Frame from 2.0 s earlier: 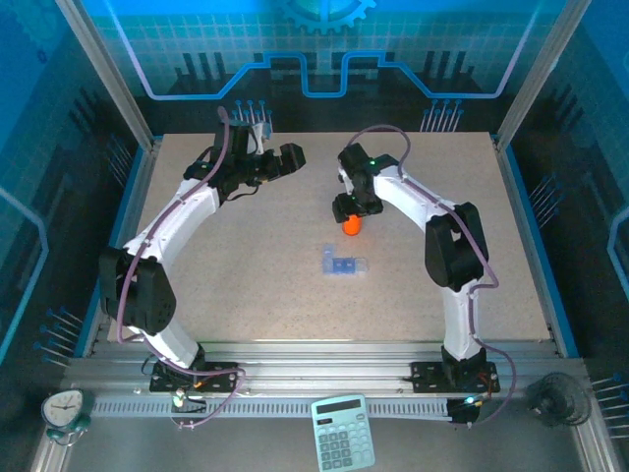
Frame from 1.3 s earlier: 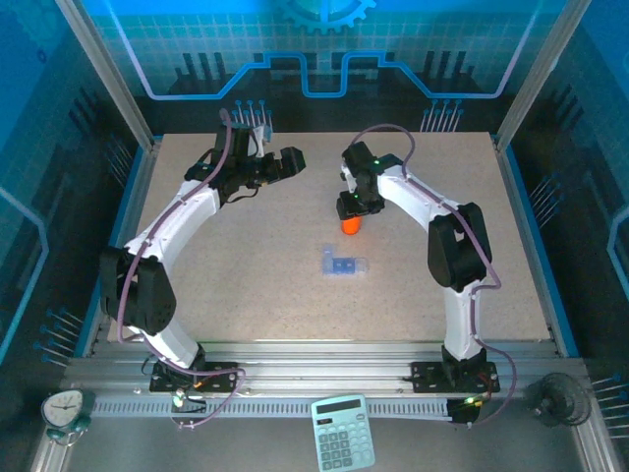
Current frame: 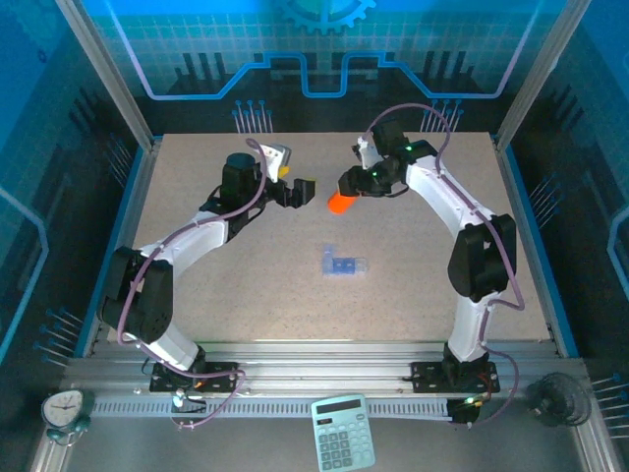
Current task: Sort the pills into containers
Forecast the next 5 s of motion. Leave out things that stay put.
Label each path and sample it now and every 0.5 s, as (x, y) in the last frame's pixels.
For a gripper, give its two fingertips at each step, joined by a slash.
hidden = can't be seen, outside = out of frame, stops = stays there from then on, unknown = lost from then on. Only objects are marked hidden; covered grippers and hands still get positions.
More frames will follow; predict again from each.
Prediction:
orange pill bottle: (343, 199) (340, 190) (338, 184) (330, 188) stops
robot's left gripper: (289, 170)/(314, 182) (298, 176)/(320, 196) (315, 185)/(333, 211) (317, 181)/(334, 207) (319, 183)/(333, 205) (320, 184)/(333, 204) (324, 189)/(333, 204) stops
robot's right gripper: (342, 192)/(356, 193) (341, 183)/(354, 184) (341, 177)/(353, 178) (333, 181)/(346, 182) (327, 186)/(339, 186) stops

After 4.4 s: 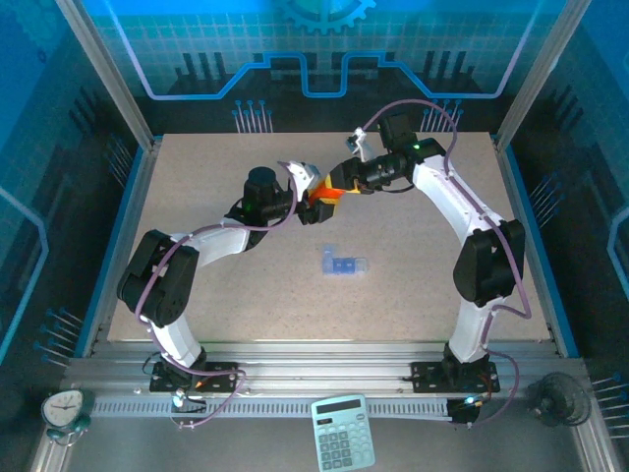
orange pill bottle: (326, 191) (327, 191) (328, 192) (328, 192) (329, 185) (330, 184) (334, 187) stops
robot's right gripper: (328, 186)/(338, 189) (328, 187)/(339, 190) (328, 188)/(339, 190) (329, 186)/(340, 189) (349, 170)/(365, 178) (356, 159)/(373, 172) (339, 168)/(356, 180) (337, 172)/(347, 179) (338, 175)/(350, 175) (352, 158)/(366, 167) (341, 156)/(358, 168)

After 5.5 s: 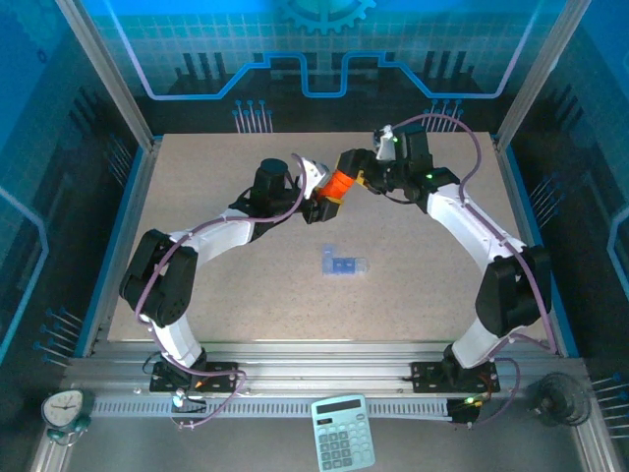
robot's right gripper: (337, 166)/(351, 176) (338, 170)/(348, 176) (342, 170)/(352, 170) (357, 154)/(370, 167) (340, 161)/(356, 176) (335, 169)/(345, 176) (344, 170)/(350, 172) (355, 156)/(366, 168) (338, 157)/(353, 170) (339, 164)/(348, 171) (343, 165)/(351, 166)

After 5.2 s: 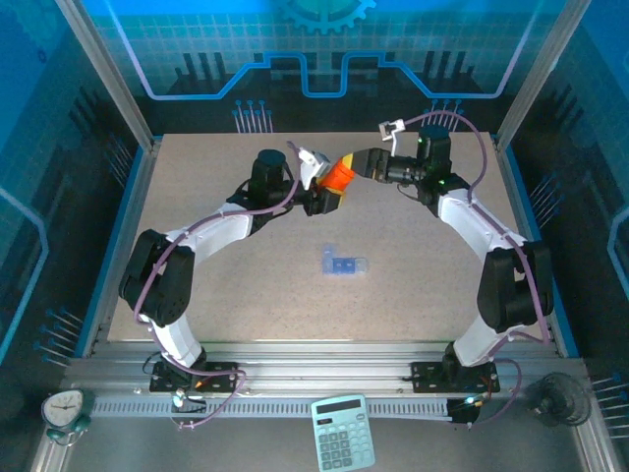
robot's right gripper: (344, 161)/(353, 164) (348, 160)/(361, 174) (341, 164)/(353, 177) (342, 167)/(350, 175) (347, 164)/(350, 165) (354, 148)/(364, 155) (355, 155)/(370, 172) (343, 157)/(357, 172) (341, 159)/(351, 167) (339, 162)/(347, 163) (353, 151)/(365, 161)

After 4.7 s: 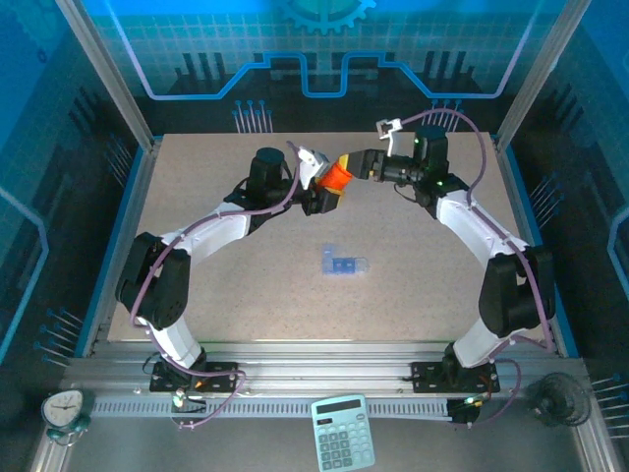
robot's right gripper: (341, 160)/(352, 160) (361, 149)/(374, 165) (345, 152)/(360, 169) (336, 156)/(348, 167) (338, 158)/(347, 161) (345, 147)/(356, 151) (341, 152)/(357, 165) (335, 156)/(352, 168) (338, 162)/(356, 175) (339, 164)/(353, 176) (341, 164)/(350, 170)

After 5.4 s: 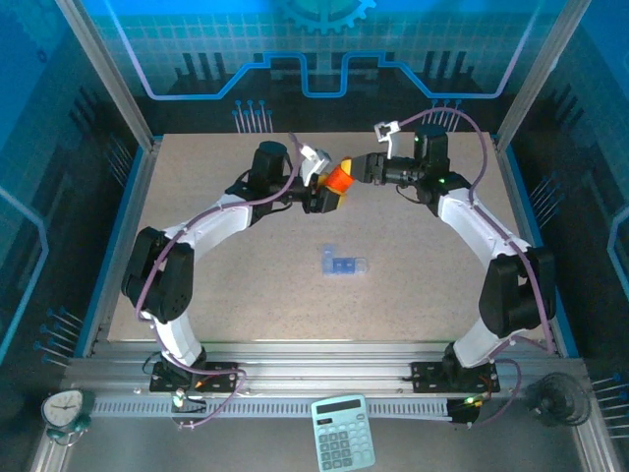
orange pill bottle: (338, 179) (339, 176) (339, 178) (339, 180) (339, 183) (340, 186) (336, 185) (331, 184) (326, 188) (321, 200) (317, 210)
orange bottle cap: (348, 168) (349, 165) (348, 168) (348, 171) (349, 172) hidden hidden hidden (405, 237) hidden hidden
robot's left gripper: (338, 186)/(344, 197) (336, 186)/(342, 197) (333, 182)/(342, 194) (334, 184)/(343, 197) (335, 186)/(343, 199) (337, 190)/(344, 203) (329, 191)/(339, 202) (327, 184)/(338, 193) (324, 191)/(336, 200) (318, 208)/(330, 216) (313, 222)/(325, 230)
robot's right gripper: (345, 165)/(352, 164) (351, 160)/(362, 162) (352, 159)/(367, 174) (343, 161)/(359, 175) (344, 165)/(353, 172) (371, 153)/(379, 155) (391, 201)/(402, 206) (403, 228)/(416, 234) (397, 229)/(417, 239) (380, 236)/(394, 242) (371, 265)/(379, 268)

